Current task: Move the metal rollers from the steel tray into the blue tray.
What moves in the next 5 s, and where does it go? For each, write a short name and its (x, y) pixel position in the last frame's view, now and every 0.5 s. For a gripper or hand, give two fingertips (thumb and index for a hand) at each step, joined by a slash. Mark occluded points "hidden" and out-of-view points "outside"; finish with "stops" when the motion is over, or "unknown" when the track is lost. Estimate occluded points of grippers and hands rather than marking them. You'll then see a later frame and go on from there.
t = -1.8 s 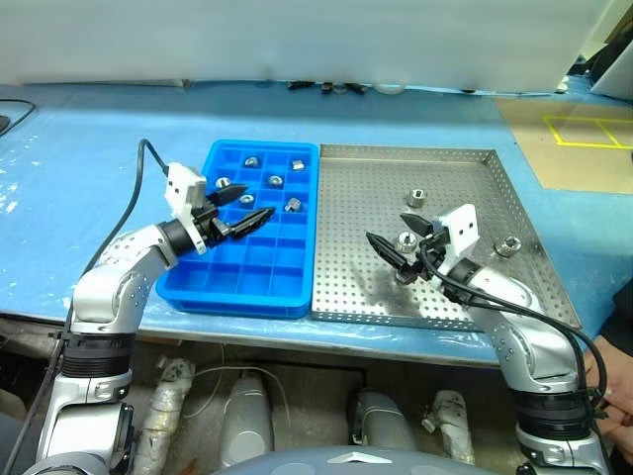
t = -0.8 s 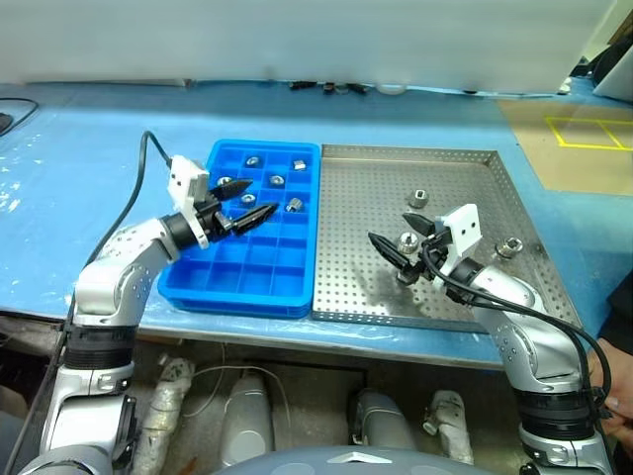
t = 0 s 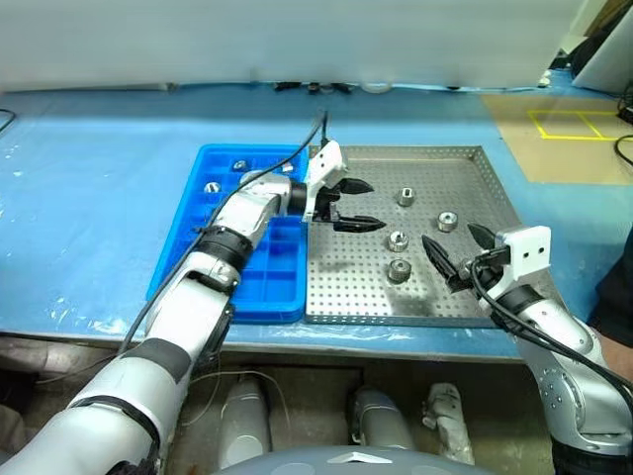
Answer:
metal roller: (399, 270) (391, 269) (389, 268) (385, 265) (385, 258) (374, 165) (260, 183) (222, 192) (236, 198) (237, 202) (227, 204)
metal roller: (398, 240) (390, 237) hidden hidden hidden (379, 231) hidden hidden hidden hidden hidden
metal roller: (468, 269) (459, 263) (456, 262) (451, 259) (449, 258) (445, 258) (490, 285) (517, 302) (521, 304) (515, 300) (508, 295)
left gripper: (374, 190)/(387, 225) (422, 226)/(430, 267) (405, 245)/(410, 282) (396, 256)/(400, 283) (397, 251)/(402, 275) (390, 155)/(399, 177) (271, 172)/(286, 186) (229, 181)/(247, 192) (243, 189)/(258, 199) (244, 194)/(258, 203) (234, 195)/(250, 205)
right gripper: (422, 236)/(468, 225) (432, 250)/(481, 243) (434, 245)/(486, 239) (436, 245)/(489, 241) (433, 248)/(484, 244) (392, 228)/(436, 212) (311, 211)/(339, 183) (273, 209)/(294, 176) (278, 214)/(300, 182) (284, 218)/(307, 186) (285, 220)/(308, 188)
human hand on the left: (605, 381)/(593, 368) (582, 361)/(567, 346) (577, 356)/(563, 343) (571, 351)/(556, 338) (565, 348)/(550, 336) (572, 348)/(558, 333) (603, 398)/(590, 389) (621, 428)/(608, 421) (622, 433)/(610, 426) (617, 427)/(605, 419) (611, 419)/(600, 412)
human hand on the right: outside (598, 374)/(601, 396) (597, 372)/(600, 393) (591, 366)/(596, 388) (587, 363)/(592, 384) (587, 361)/(593, 386) outside outside outside outside outside

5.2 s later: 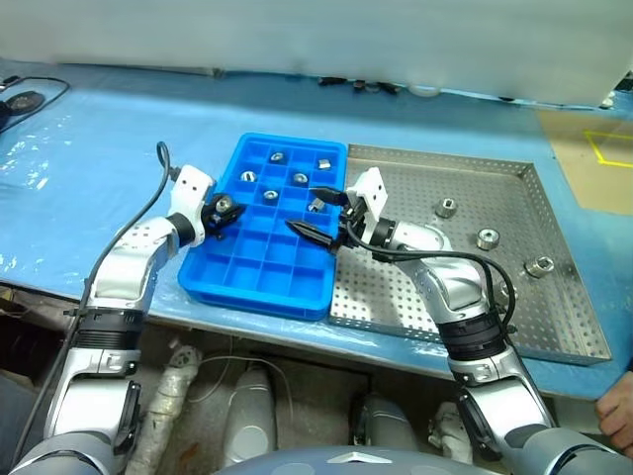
metal roller: (224, 205) (230, 216) (232, 219) (190, 238) (170, 251) (144, 269) (132, 280) (133, 281) (136, 279) hidden (158, 263)
metal roller: hidden hidden hidden (393, 234) (373, 229) (349, 234) (339, 232) (338, 221) (318, 202) (315, 201) (339, 199)
metal roller: (505, 293) (506, 295) hidden (457, 263) (436, 251) (413, 239) (402, 234) (403, 234) (411, 237) (418, 239) hidden
left gripper: (230, 196)/(246, 206) (227, 190)/(252, 206) (285, 155)/(310, 177) (398, 183)/(413, 209) (388, 204)/(403, 232) (367, 214)/(381, 228) (354, 213)/(363, 219) (355, 204)/(361, 211) (349, 178)/(356, 184) (353, 168)/(360, 174) (378, 163)/(384, 169)
right gripper: (285, 222)/(309, 189) (288, 227)/(310, 195) (342, 203)/(370, 177) (418, 209)/(467, 191) (438, 235)/(491, 224) (443, 248)/(497, 244) (437, 246)/(490, 241) (426, 234)/(477, 227) (407, 224)/(456, 214) (380, 214)/(424, 200) (355, 204)/(393, 188)
human hand on the left: (609, 416)/(597, 409) (608, 416)/(597, 409) (607, 414)/(595, 406) (623, 361)/(611, 346) (569, 327)/(552, 312) (568, 327)/(556, 322) outside (546, 307)/(532, 300) (537, 310)/(520, 296) (537, 314)/(522, 303) (544, 321)/(530, 311)
human hand on the right: outside outside outside outside (611, 364)/(615, 385) (579, 336)/(574, 340) (575, 324)/(568, 326) (584, 321)/(576, 323) (585, 329)/(578, 331) (569, 328)/(563, 336) (552, 323)/(546, 338)

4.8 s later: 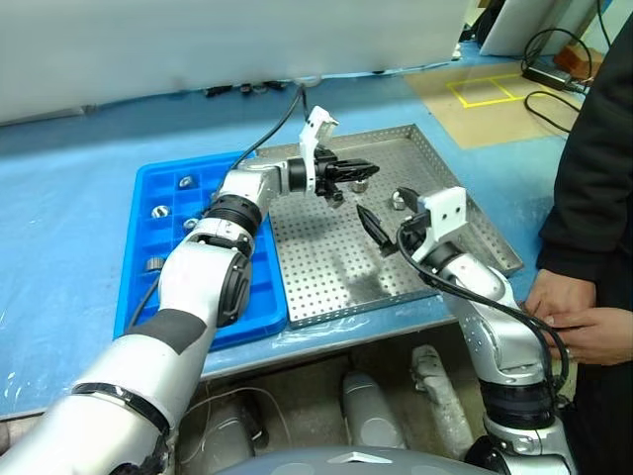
metal roller: (155, 264) (162, 260) (168, 256) hidden (195, 240) (192, 241) (191, 241) hidden hidden hidden (200, 238)
metal roller: (335, 199) (346, 199) (356, 200) (367, 208) (373, 213) (376, 210) (382, 200) (373, 220) (365, 251) (363, 260) (363, 263)
metal roller: hidden hidden hidden (449, 249) (463, 254) hidden hidden (464, 254) (464, 255) (465, 256) (469, 259)
left gripper: (374, 163)/(380, 169) (384, 162)/(390, 168) (394, 161)/(401, 166) (380, 149)/(387, 154) (370, 181)/(377, 199) (367, 203)/(374, 217) (373, 207)/(380, 214) (372, 190)/(379, 196) (363, 174)/(370, 180) (356, 183)/(364, 190) (370, 218)/(374, 237)
right gripper: (357, 205)/(398, 188) (352, 202)/(385, 189) (348, 200)/(373, 190) (349, 204)/(369, 196) (356, 213)/(376, 204) (363, 216)/(378, 200) (366, 205)/(380, 187) (356, 223)/(369, 208) (351, 253)/(370, 234) (347, 257)/(376, 234) (383, 237)/(420, 218)
human hand on the left: (541, 319)/(526, 309) (549, 324)/(535, 314) (557, 329)/(544, 319) (564, 334)/(551, 327) (576, 347)/(564, 339) (580, 350)/(567, 341) (580, 350)/(568, 341) (580, 350)/(567, 340) (579, 349)/(566, 339) (581, 350)/(568, 341) (598, 351)/(585, 338)
human hand on the right: (547, 320)/(542, 336) (560, 329)/(553, 341) (574, 338)/(564, 345) (582, 347)/(572, 352) (597, 363)/(586, 367) (601, 366)/(589, 370) (599, 363)/(590, 369) (599, 363)/(591, 370) (601, 364)/(589, 370) (603, 367)/(590, 370) outside

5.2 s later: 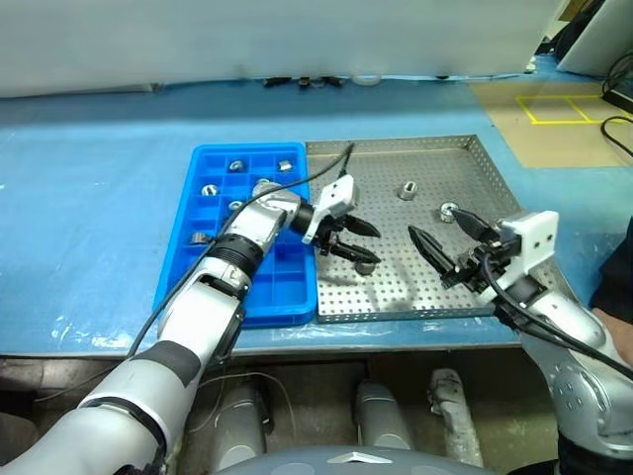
metal roller: (200, 238) (181, 247) (161, 257) (161, 257) (161, 258) (149, 266) hidden (225, 228) (250, 217) (233, 219) (237, 217)
metal roller: (365, 264) (347, 263) (330, 261) (332, 257) (332, 253) (324, 252) (346, 183) (238, 182) (213, 245) (224, 259) (220, 263)
metal roller: (471, 260) (452, 249) (432, 240) (432, 240) (431, 240) (419, 236) (424, 240) hidden hidden hidden hidden
left gripper: (381, 236)/(382, 261) (381, 239)/(383, 265) (364, 229)/(363, 265) (349, 243)/(343, 278) (347, 247)/(346, 272) (340, 248)/(337, 269) (363, 178)/(361, 200) (251, 173)/(259, 193) (226, 236)/(233, 255) (234, 244)/(244, 266) (222, 225)/(237, 257)
right gripper: (408, 226)/(450, 209) (407, 266)/(450, 251) (407, 264)/(451, 251) (400, 265)/(444, 252) (398, 270)/(441, 256) (395, 270)/(437, 256) (365, 249)/(401, 221) (306, 223)/(325, 187) (278, 238)/(292, 197) (285, 244)/(300, 205) (286, 246)/(302, 207)
human hand on the left: (608, 351)/(595, 336) (569, 334)/(555, 326) (557, 325)/(544, 319) (550, 321)/(537, 312) (549, 321)/(536, 310) (544, 313)/(531, 308) (545, 313)/(531, 300) (615, 394)/(603, 386) (630, 426)/(620, 418) (615, 418)/(603, 411) (615, 418)/(603, 411)
human hand on the right: outside (590, 350)/(584, 358) (571, 330)/(559, 335) (570, 329)/(559, 334) (569, 328)/(558, 333) (555, 316)/(546, 322) (576, 323)/(568, 331) outside outside outside outside

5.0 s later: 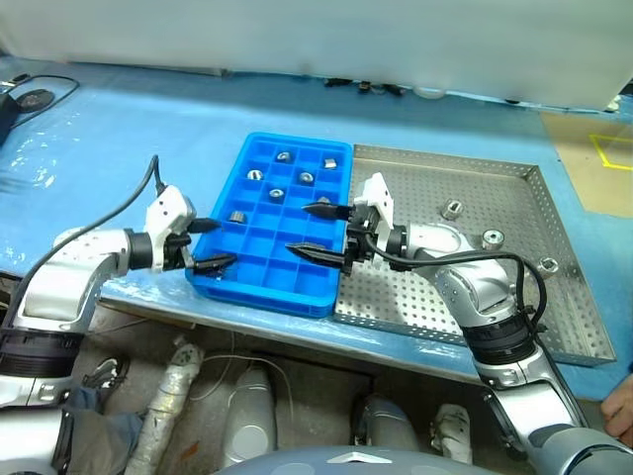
metal roller: (237, 217) (235, 218) hidden (176, 247) (145, 269) (122, 287) (119, 289) (121, 288) (121, 287) stops
metal roller: (220, 263) (218, 263) hidden (166, 301) (141, 326) (124, 348) (120, 350) (121, 348) stops
metal roller: hidden hidden hidden (437, 235) (383, 168) hidden hidden hidden hidden hidden (318, 205)
left gripper: (222, 225)/(237, 257) (308, 184)/(320, 219) (382, 193)/(391, 229) (408, 204)/(419, 241) (413, 212)/(428, 249) (408, 209)/(422, 244) (366, 182)/(384, 213) (334, 181)/(353, 204) (318, 195)/(334, 211) (320, 200)/(332, 209) (329, 194)/(340, 206)
right gripper: (286, 246)/(302, 207) (342, 226)/(370, 196) (414, 226)/(457, 211) (450, 232)/(499, 227) (475, 241)/(531, 242) (463, 245)/(518, 244) (445, 241)/(498, 238) (439, 244)/(490, 241) (437, 250)/(488, 247) (436, 246)/(487, 243) (431, 227)/(482, 222)
human hand on the left: (615, 418)/(603, 411) (613, 416)/(601, 408) outside (446, 189)/(427, 192) (392, 155)/(373, 157) (320, 184)/(303, 187) (480, 238)/(464, 233) (522, 266)/(508, 256) (522, 274)/(508, 263) (523, 274)/(509, 264) (542, 285)/(526, 275)
human hand on the right: outside outside outside outside (596, 317)/(591, 332) (586, 299)/(577, 318) (568, 289)/(557, 306) (557, 281)/(549, 299) (554, 271)/(544, 295) (554, 274)/(545, 296) (545, 281)/(540, 300)

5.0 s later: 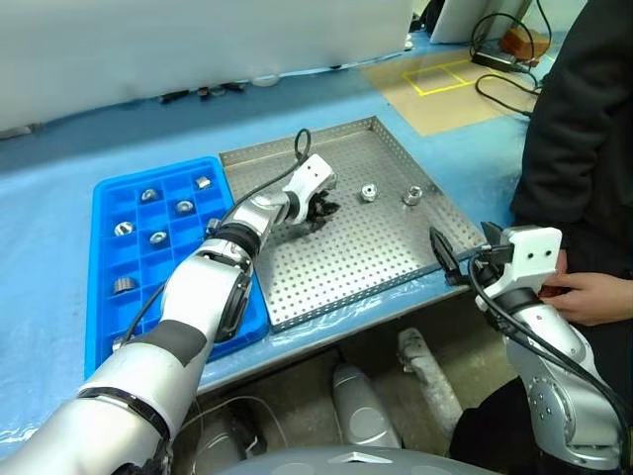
metal roller: (125, 285) hidden (246, 223) hidden hidden hidden hidden hidden hidden hidden hidden
metal roller: (124, 344) hidden (229, 270) (220, 266) (214, 267) (214, 267) hidden hidden hidden hidden hidden
metal roller: (318, 205) (292, 144) (239, 183) (264, 235) (255, 241) (256, 242) (250, 246) (245, 247) (244, 248) hidden hidden
left gripper: (329, 194)/(340, 206) (318, 132)/(326, 149) (263, 170)/(269, 186) (284, 223)/(290, 240) (277, 213)/(286, 238) (301, 178)/(315, 209) (362, 154)/(378, 185) (366, 155)/(383, 184) (368, 162)/(384, 191) (375, 170)/(390, 200) (382, 175)/(397, 205)
right gripper: (431, 227)/(482, 222) (364, 185)/(403, 161) (311, 195)/(333, 165) (308, 202)/(334, 173) (313, 205)/(343, 179) (338, 196)/(371, 173) (428, 176)/(468, 166) (497, 198)/(534, 196) (500, 214)/(537, 215) (498, 230)/(534, 233) (479, 224)/(513, 225)
human hand on the left: (542, 285)/(526, 275) (584, 317)/(569, 305) outside (631, 414)/(622, 405) (626, 409)/(615, 401) (624, 406)/(613, 398) (623, 393)/(612, 384) (628, 374)/(619, 364) (631, 371)/(623, 361) (629, 376)/(619, 364) (611, 376)/(599, 364)

